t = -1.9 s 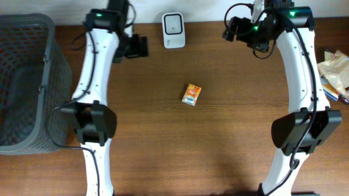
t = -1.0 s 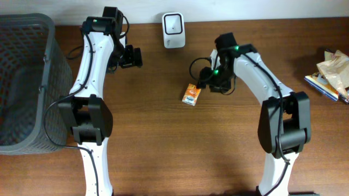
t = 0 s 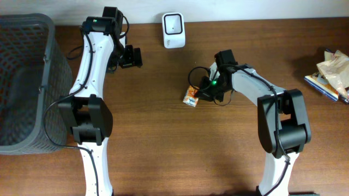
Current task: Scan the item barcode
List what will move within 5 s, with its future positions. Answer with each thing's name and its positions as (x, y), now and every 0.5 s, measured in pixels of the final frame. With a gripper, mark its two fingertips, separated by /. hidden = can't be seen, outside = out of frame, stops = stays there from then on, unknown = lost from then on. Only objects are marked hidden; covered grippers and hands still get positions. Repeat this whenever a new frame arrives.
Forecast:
small orange tissue pack: (192, 96) (193, 94) (184, 93) (183, 92) (182, 92) (190, 84) (201, 73) hidden (179, 20) (181, 26) (192, 37)
robot's right gripper: (198, 97)/(198, 97) (197, 94)/(197, 94) (188, 92)/(188, 92) (185, 91)/(185, 91) (185, 91)/(185, 91) (186, 92)/(186, 92) (209, 53)/(209, 53) (183, 18)/(184, 18) (180, 21)/(180, 21) (181, 21)/(181, 21) (228, 22)/(228, 22)

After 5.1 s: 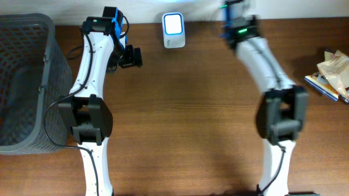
small orange tissue pack: hidden (302, 67) (318, 81) (335, 96) (342, 106) (342, 114) (342, 119) (341, 119) (341, 118) hidden hidden
robot's right gripper: (255, 23)/(255, 23) (307, 65)/(307, 65) (339, 76)/(339, 76) outside outside outside outside outside outside (341, 122)/(341, 122) (348, 113)/(348, 113)

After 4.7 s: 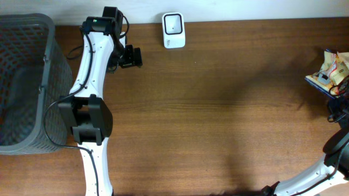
robot's right gripper: (338, 118)/(338, 118) outside (332, 101)/(348, 131) (282, 134)/(302, 158) (280, 138)/(300, 162) (264, 124)/(288, 136) (250, 121)/(274, 120) (249, 115)/(273, 113) (247, 118)/(272, 118) (250, 118)/(278, 118) (249, 118)/(277, 118)

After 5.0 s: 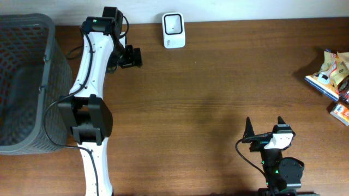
robot's left gripper: (115, 72)/(140, 66) (115, 72)/(140, 66) (115, 72)/(140, 66) (115, 72)/(140, 66) (115, 71)/(140, 66) (109, 62)/(136, 56) (101, 64)/(133, 62) (98, 102)/(130, 105) (92, 123)/(123, 124) (86, 121)/(117, 120) (86, 125)/(115, 123)

